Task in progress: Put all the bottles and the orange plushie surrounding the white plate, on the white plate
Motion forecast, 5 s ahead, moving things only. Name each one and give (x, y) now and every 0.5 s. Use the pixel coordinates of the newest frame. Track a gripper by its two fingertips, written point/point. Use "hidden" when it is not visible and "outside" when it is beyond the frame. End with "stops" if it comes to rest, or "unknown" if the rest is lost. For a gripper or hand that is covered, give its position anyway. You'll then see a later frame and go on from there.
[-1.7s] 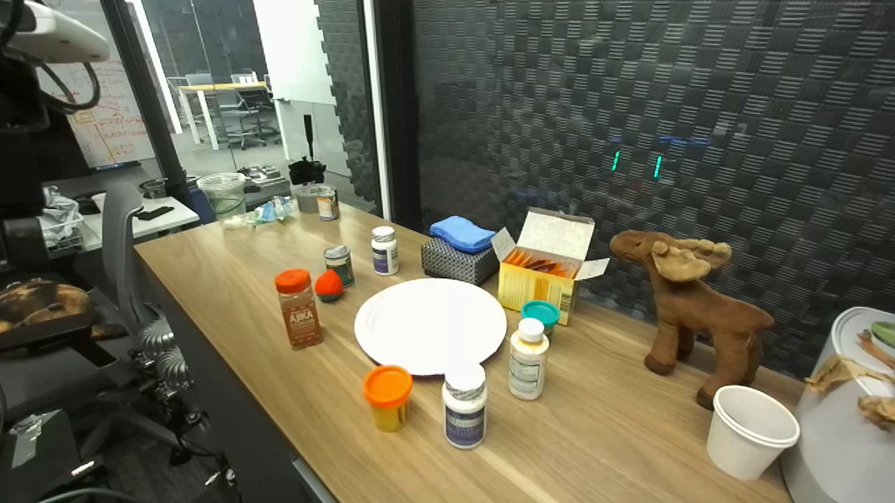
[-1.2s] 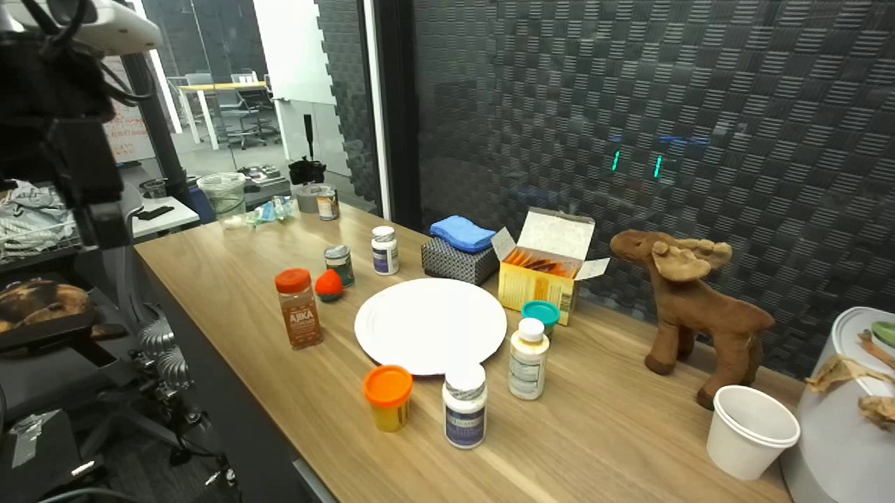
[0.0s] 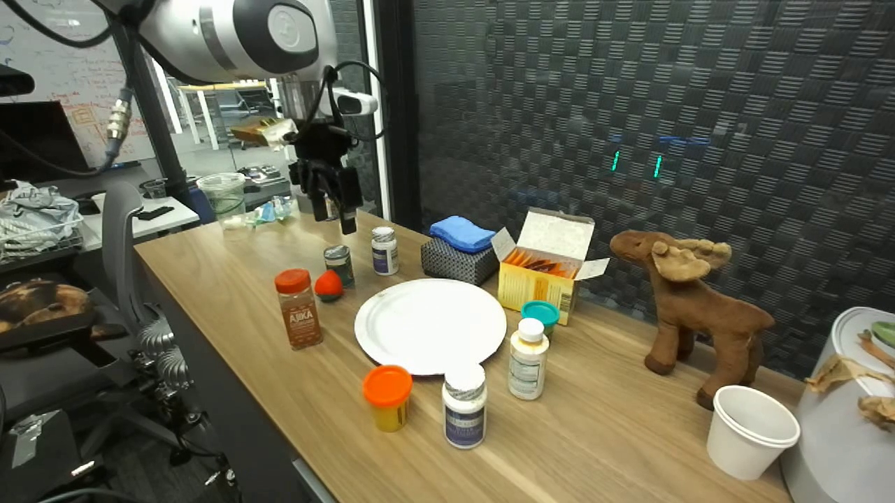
small white bottle with purple label: (385, 250) (385, 250) (384, 250) (376, 244) (366, 230) (380, 237) (410, 259) (432, 282) (449, 289) stops
gripper: (350, 232)/(324, 221) (379, 238)/(352, 228) (387, 242)/(368, 235) (377, 236)/(365, 232) (360, 214)/(348, 211) (371, 228)/(360, 224) (408, 256)/(398, 248) (427, 274)/(417, 264) (445, 281)/(435, 271) (436, 268)/(413, 250) (360, 226)/(336, 214)

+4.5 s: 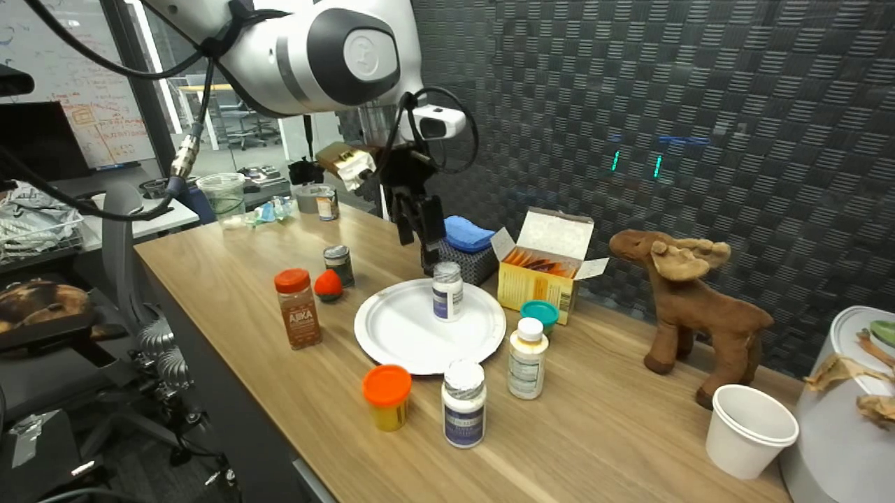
small green bottle with grey cap: (338, 265) (338, 265) (338, 265) (338, 265) (338, 265) (338, 265) (337, 257) (365, 239) (390, 267) (402, 290) (413, 286)
gripper: (433, 264)/(410, 247) (355, 227)/(330, 215) (323, 256)/(296, 247) (340, 255)/(310, 250) (347, 258)/(316, 252) (350, 262)/(321, 255) (343, 257)/(327, 253) (370, 229)/(355, 224) (396, 264)/(381, 257) (407, 288)/(393, 279) (417, 283)/(405, 273)

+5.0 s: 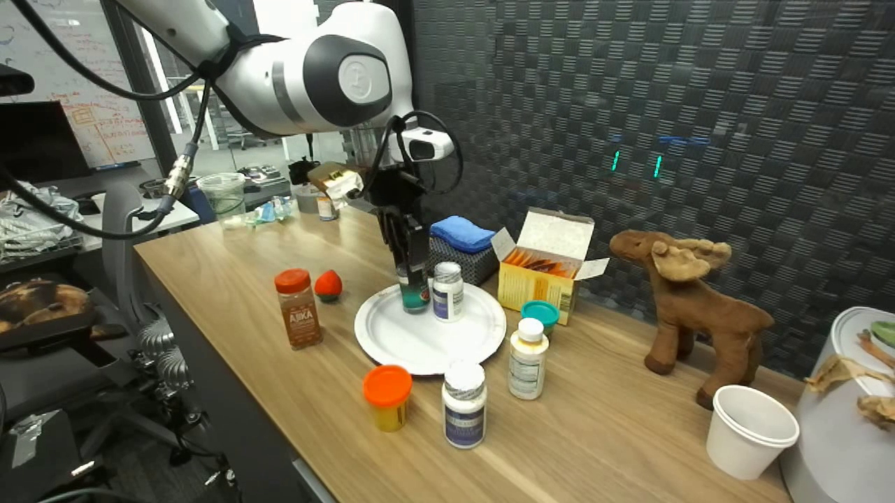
gripper: (417, 283)/(405, 273) (423, 286)/(411, 276) (416, 275)/(397, 260) (360, 239)/(344, 228) (293, 247)/(288, 233) (282, 275)/(279, 250) (279, 294)/(273, 262) (280, 313)/(276, 296) (296, 307)/(288, 290) (315, 290)/(300, 268) (323, 284)/(313, 273)

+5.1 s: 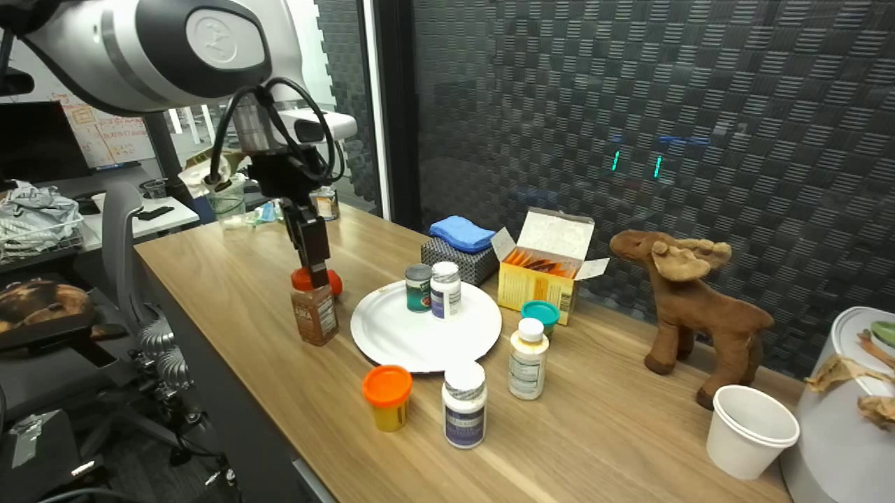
spice bottle with red cap: (312, 306) (312, 306) (307, 278) (360, 278) (413, 300) (444, 299) (455, 302) stops
gripper: (323, 284)/(313, 273) (322, 283)/(313, 272) (313, 254)/(306, 245) (370, 251)/(362, 242) (424, 280)/(416, 266) (456, 282)/(448, 266) (467, 286)/(458, 270) (473, 287)/(462, 270) (470, 261)/(451, 239) (391, 215)/(376, 206) (332, 250)/(326, 237)

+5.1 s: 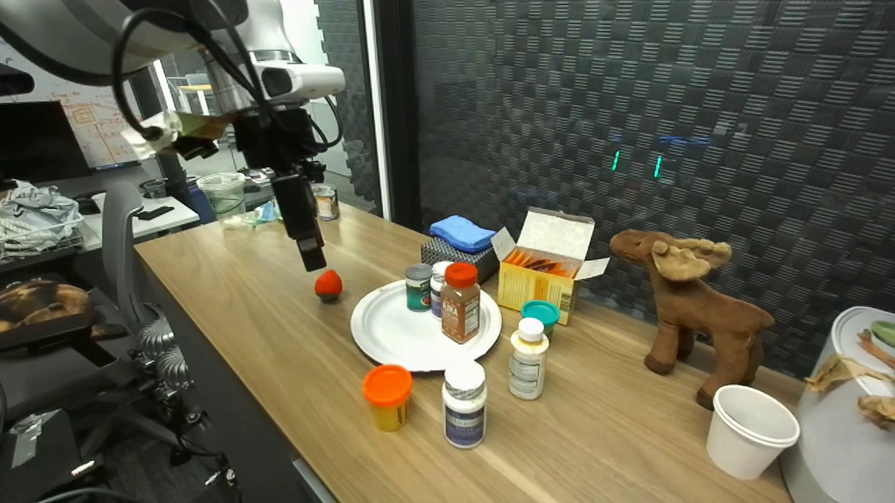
yellow tub with orange lid: (387, 397) (387, 397) (387, 397) (387, 397) (387, 397) (387, 397) (387, 395) (385, 381) (380, 347) (403, 329) (426, 330)
gripper: (320, 266)/(318, 248) (312, 311)/(321, 268) (316, 350)/(322, 296) (315, 357)/(322, 302) (345, 390)/(348, 330) (394, 409)/(391, 347) (395, 427)/(393, 374) (389, 408)/(389, 378) (383, 364)/(383, 339) (414, 345)/(411, 321) (436, 348)/(431, 326)

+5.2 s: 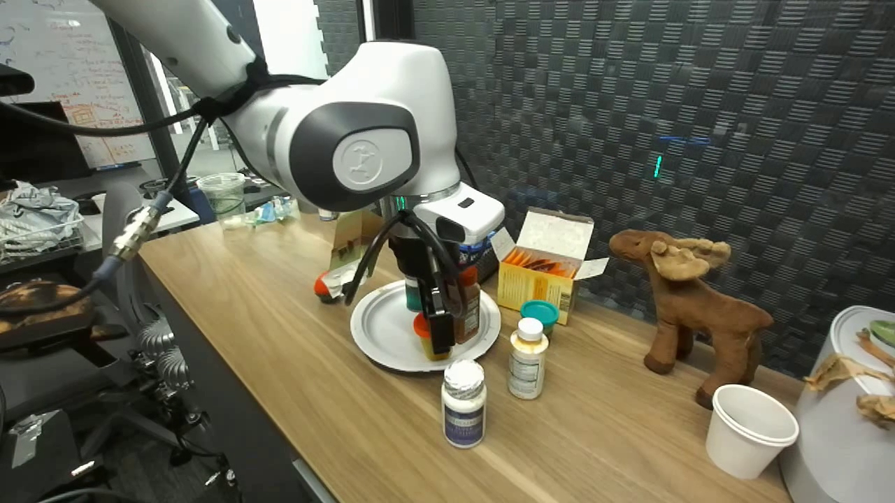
large white bottle with dark blue label: (464, 405) (464, 405) (464, 405) (464, 405) (464, 405) (464, 405) (463, 405) (453, 401) (428, 382) (396, 340) (373, 310)
gripper: (442, 354)/(436, 332) (449, 353)/(434, 312) (447, 331)/(432, 289) (439, 346)/(429, 297) (451, 396)/(445, 331) (460, 405)/(453, 338) (481, 413)/(471, 356) (482, 402)/(478, 372) (435, 378)/(434, 351) (378, 324)/(377, 305) (396, 295)/(392, 279)

